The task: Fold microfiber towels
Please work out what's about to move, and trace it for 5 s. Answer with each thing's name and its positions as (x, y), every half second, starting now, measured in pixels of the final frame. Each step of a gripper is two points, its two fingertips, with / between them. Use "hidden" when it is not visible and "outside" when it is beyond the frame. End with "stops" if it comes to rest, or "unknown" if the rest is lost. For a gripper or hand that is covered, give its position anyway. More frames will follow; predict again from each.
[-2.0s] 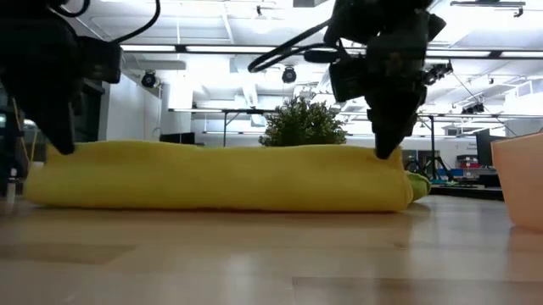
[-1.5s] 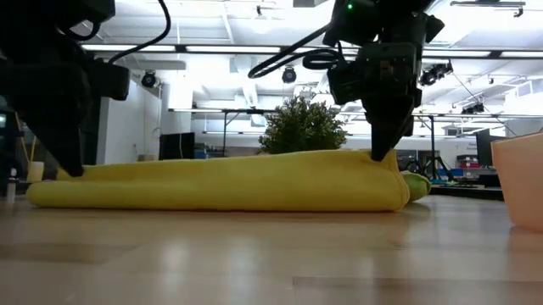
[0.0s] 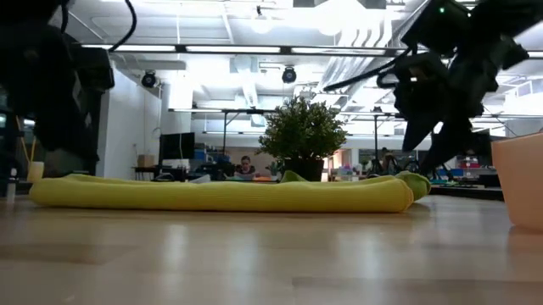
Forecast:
yellow microfiber towel: (222, 194) (221, 194) (230, 194) (280, 191) (305, 185) (294, 172) (282, 159) (265, 157) (249, 154) (244, 146) (248, 147)
robot's left gripper: (98, 163)/(93, 151) (87, 194)/(84, 188) (86, 199)/(82, 194) (102, 183)/(98, 171) (159, 144)/(155, 141) (180, 190)/(180, 190) (181, 205)/(181, 205) (190, 201)/(190, 201) (207, 148)/(207, 148) (232, 140)/(232, 140) (264, 142)/(264, 142)
robot's right gripper: (404, 152)/(420, 171) (385, 180)/(402, 200) (364, 193)/(382, 213) (413, 183)/(413, 184) (435, 141)/(435, 141) (385, 98)/(386, 98) (320, 53)/(320, 53) (260, 62)/(260, 62) (249, 45)/(249, 45) (245, 37)/(245, 37) (247, 43)/(247, 43)

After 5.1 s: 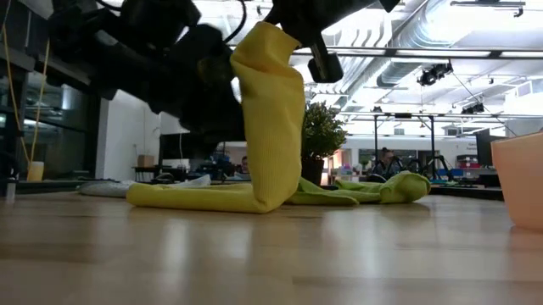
yellow microfiber towel: (249, 147) (252, 147) (250, 157) (238, 166) (226, 174) (219, 174) (211, 177) (206, 180) (228, 185) (234, 186) (236, 189)
robot's left gripper: (274, 139)/(274, 139) (272, 150)/(272, 150) (196, 138)/(196, 138) (173, 94)/(173, 94) (175, 73)/(175, 73) (177, 72)/(177, 72) (175, 68)/(175, 68) (209, 102)/(209, 102) (201, 144)/(201, 144) (223, 100)/(223, 100) (186, 162)/(186, 162)
robot's right gripper: (247, 45)/(247, 45) (248, 48)/(248, 48) (245, 63)/(245, 63) (210, 92)/(210, 92) (192, 120)/(192, 120) (174, 84)/(182, 105) (226, 63)/(240, 90) (248, 121)/(250, 124) (261, 183)/(261, 183) (275, 195)/(275, 196) (274, 195)/(274, 195)

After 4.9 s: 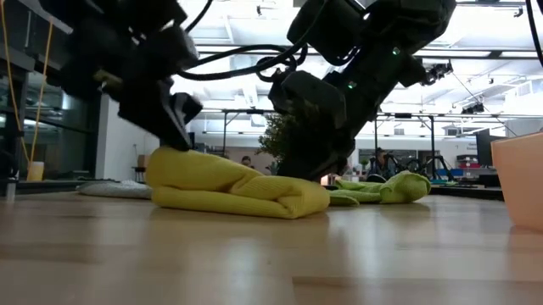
yellow microfiber towel: (234, 188) (243, 193) (243, 192) (243, 194) (242, 198) (254, 196) (257, 196) (254, 196) (251, 196) stops
robot's left gripper: (190, 152)/(190, 152) (156, 198)/(156, 198) (193, 117)/(193, 117) (208, 167)/(208, 167) (193, 199)/(193, 199) (202, 157)/(202, 157) (220, 163)/(220, 163) (209, 202)/(209, 202) (203, 206)/(203, 206) (196, 138)/(196, 138) (180, 76)/(180, 76)
robot's right gripper: (274, 195)/(274, 195) (278, 192)/(278, 192) (282, 139)/(282, 139) (279, 179)/(279, 179) (292, 211)/(292, 211) (306, 188)/(306, 188) (292, 171)/(292, 171) (302, 180)/(302, 180) (345, 205)/(345, 205) (386, 138)/(386, 138) (347, 125)/(359, 144)

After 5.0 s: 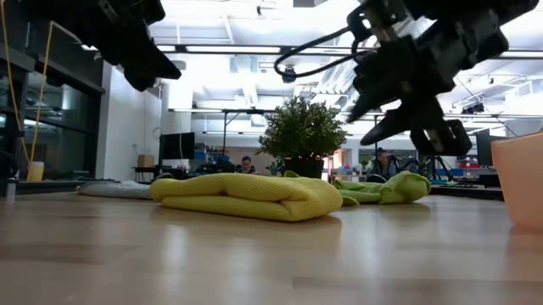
yellow microfiber towel: (249, 197) (249, 197) (247, 197) (344, 196) (441, 195) (539, 195) hidden hidden hidden hidden hidden
robot's left gripper: (180, 76)/(180, 76) (179, 77)/(179, 77) (179, 77)/(179, 77) (183, 71)/(183, 71) (191, 61)/(191, 61) stops
robot's right gripper: (347, 125)/(359, 144) (298, 177)/(346, 218) (284, 188)/(324, 223) (322, 171)/(325, 174) (517, 73)/(518, 74) outside outside outside outside outside outside

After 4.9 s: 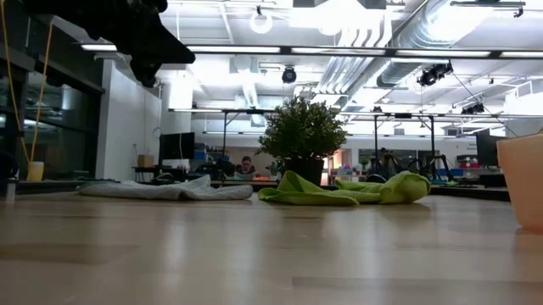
robot's left gripper: (195, 59)/(195, 59) (195, 59)/(195, 59) (195, 59)/(195, 59) (194, 61)/(194, 61) (194, 61)/(194, 61) (194, 60)/(194, 60) (211, 106)/(211, 106) (390, 151)/(390, 151) (499, 181)/(499, 181) (537, 156)/(537, 156) (535, 160)/(535, 160)

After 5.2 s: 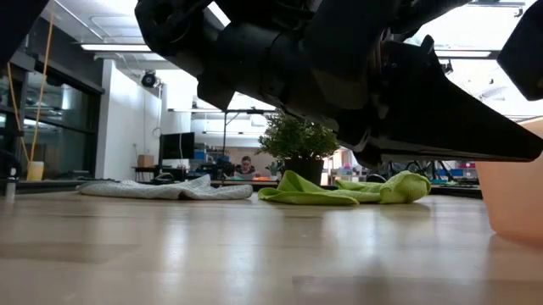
green microfiber towel: (350, 191) (350, 191) (350, 191) (350, 191) (350, 191) (350, 191) (350, 191) (350, 191) (350, 191) (350, 191) (343, 175)
peach plastic bin: (519, 180) (541, 169) stops
robot's left gripper: (533, 162)/(533, 162) (527, 169)/(527, 169) (526, 169)/(526, 169) (460, 126)/(460, 126) (307, 4)/(307, 4) outside outside outside outside stops
robot's right gripper: outside outside outside outside (384, 69)/(384, 69) (304, 32)/(304, 32) (301, 27)/(301, 27) (370, 106)/(369, 108) (403, 179)/(386, 170) (390, 193)/(374, 181) (376, 157)/(375, 157)

